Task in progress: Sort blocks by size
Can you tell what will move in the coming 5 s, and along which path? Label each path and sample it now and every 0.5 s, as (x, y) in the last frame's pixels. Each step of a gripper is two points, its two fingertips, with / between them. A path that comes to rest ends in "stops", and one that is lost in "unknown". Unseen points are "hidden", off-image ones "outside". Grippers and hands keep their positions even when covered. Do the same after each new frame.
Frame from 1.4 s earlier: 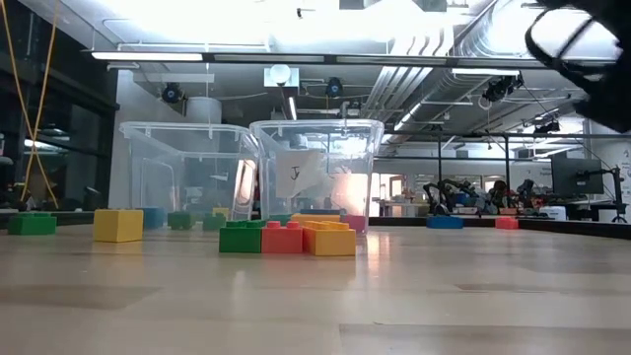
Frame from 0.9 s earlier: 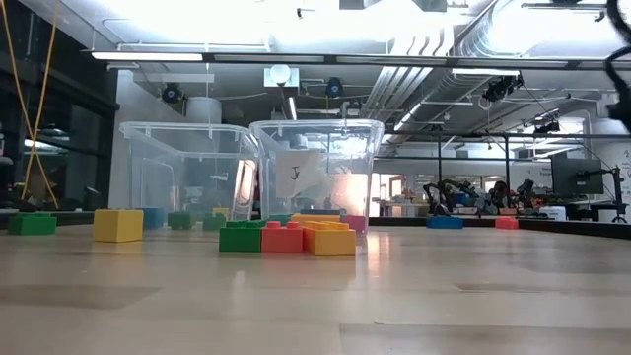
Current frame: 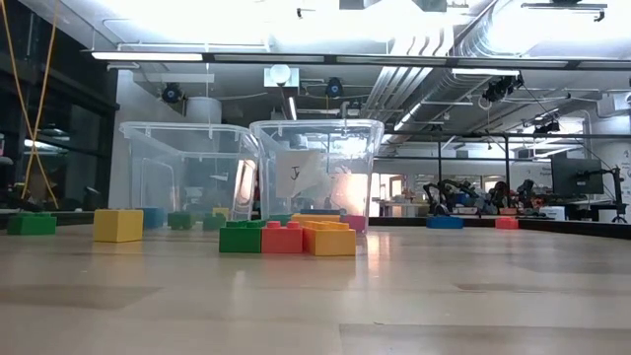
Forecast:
small green block: hidden hidden hidden (389, 101) (350, 148) (311, 195) (304, 204) stops
robot's right gripper: outside outside outside (338, 67)/(352, 78) (308, 120)/(328, 133) (324, 22)/(348, 54) (354, 14)/(381, 46) (359, 32)/(387, 59) (358, 38)/(387, 65) stops

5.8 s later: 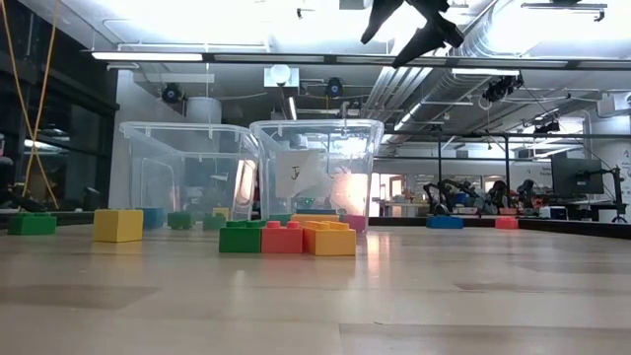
green block: hidden hidden hidden hidden hidden hidden hidden hidden hidden (179, 106) (191, 218)
robot's left gripper: outside outside outside outside outside outside outside outside (58, 104)/(59, 93) (187, 80)/(197, 78) (218, 27)/outside
robot's right gripper: (363, 43)/(392, 67) (363, 44)/(392, 68) (363, 44)/(392, 68) (364, 44)/(393, 68) (364, 44)/(393, 68) (366, 46)/(395, 70) (366, 46)/(395, 70) (366, 46)/(395, 70) (365, 43)/(395, 69) (357, 27)/(389, 56) (359, 4)/(391, 43)

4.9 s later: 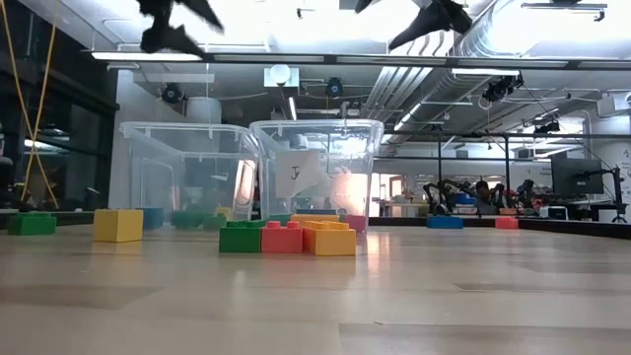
long orange-yellow block: (329, 239) (329, 239) (329, 239) (342, 234) (375, 222) (265, 78) (260, 97) (314, 127) (325, 133) stops
robot's left gripper: (210, 58)/(223, 31) outside outside outside outside outside outside outside outside outside outside
robot's right gripper: (357, 13)/(388, 48) (366, 16)/(427, 84) (307, 213)/(382, 216) (312, 251)/(378, 244) (368, 230)/(389, 223) (251, 39)/(270, 53) (233, 93)/(247, 103) (311, 137)/(325, 137) (310, 138)/(324, 139) (310, 138)/(325, 139) (310, 142)/(327, 144)

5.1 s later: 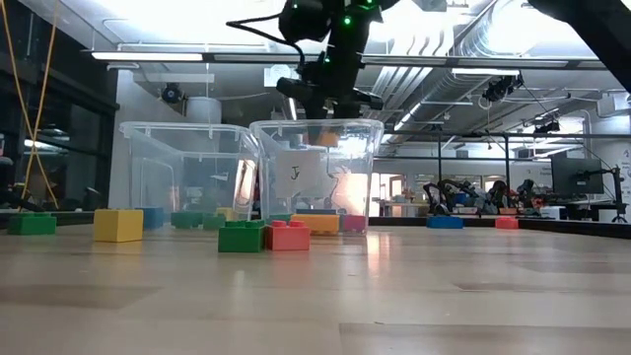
green block: (190, 219) (190, 219) (190, 219) (190, 219) (199, 218) (206, 216) (203, 216) (198, 217) stops
small blue block: (150, 218) (150, 218) (150, 218) (150, 218) (161, 218) (168, 216) (166, 215) (162, 216) stops
robot's left gripper: outside outside (216, 92)/(238, 74) (199, 156)/(218, 156) (197, 187)/(209, 190) (208, 189)/(213, 192) (209, 189)/(208, 192) (193, 209)/(193, 209) (199, 203)/(199, 203) (205, 189)/(205, 190) (205, 191)/(210, 194)
robot's right gripper: (313, 145)/(328, 146) (307, 149)/(321, 153) (310, 102)/(324, 112) (313, 78)/(327, 89) stops

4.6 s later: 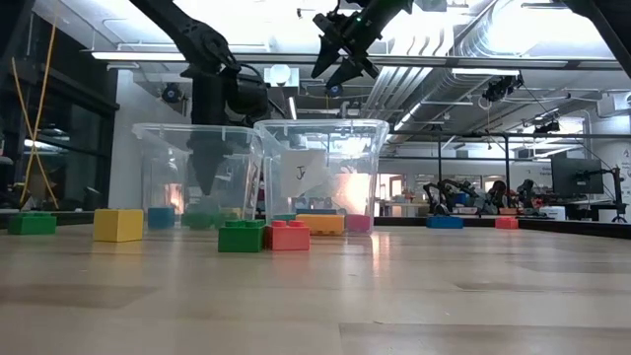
green block: (197, 218) (197, 218) (197, 218) (199, 218) (201, 217) (206, 209) (261, 111) (331, 111) (347, 143) (349, 177) (351, 204)
robot's left gripper: (205, 191)/(206, 192) (204, 191)/(210, 194) (201, 206)/(208, 211) (194, 210)/(207, 217) (200, 214)/(208, 220) (208, 199)/(210, 200) (259, 103)/(262, 102) (334, 100)/(338, 97) (303, 69)/(313, 54) (160, 104)/(130, 87) (150, 164)/(104, 160)
robot's right gripper: (312, 77)/(325, 87) (312, 77)/(325, 87) (312, 77)/(325, 87) (312, 77)/(325, 87) (312, 77)/(325, 87) (312, 77)/(325, 86) (315, 35)/(326, 47) (338, 10)/(348, 22) (340, 15)/(350, 26) (340, 17)/(350, 28) (344, 26)/(354, 36)

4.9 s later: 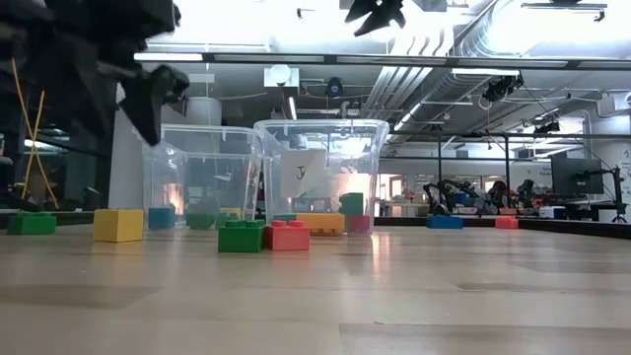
yellow square block: (118, 225) (118, 225) (123, 217) (150, 170) (177, 126) (185, 162) (193, 199) (196, 214) stops
green block: (32, 224) (32, 224) (32, 224) (32, 224) (32, 224) (32, 224) (32, 224) (32, 224) (32, 224) (27, 224) (131, 227)
robot's left gripper: (154, 145)/(109, 139) (144, 205)/(104, 212) (139, 233)/(112, 239) (195, 114)/(191, 110) (182, 126)/(190, 126) (177, 92)/(187, 78) (18, 159)/(33, 163) (80, 186)/(76, 192) (31, 207)/(38, 225) (28, 216)/(29, 216) (127, 204)/(127, 204)
robot's right gripper: (344, 25)/(354, 35) (345, 32)/(354, 41) (345, 32)/(354, 42) (345, 32)/(354, 41) (344, 30)/(353, 40) (344, 31)/(353, 41) (332, 57)/(342, 65) stops

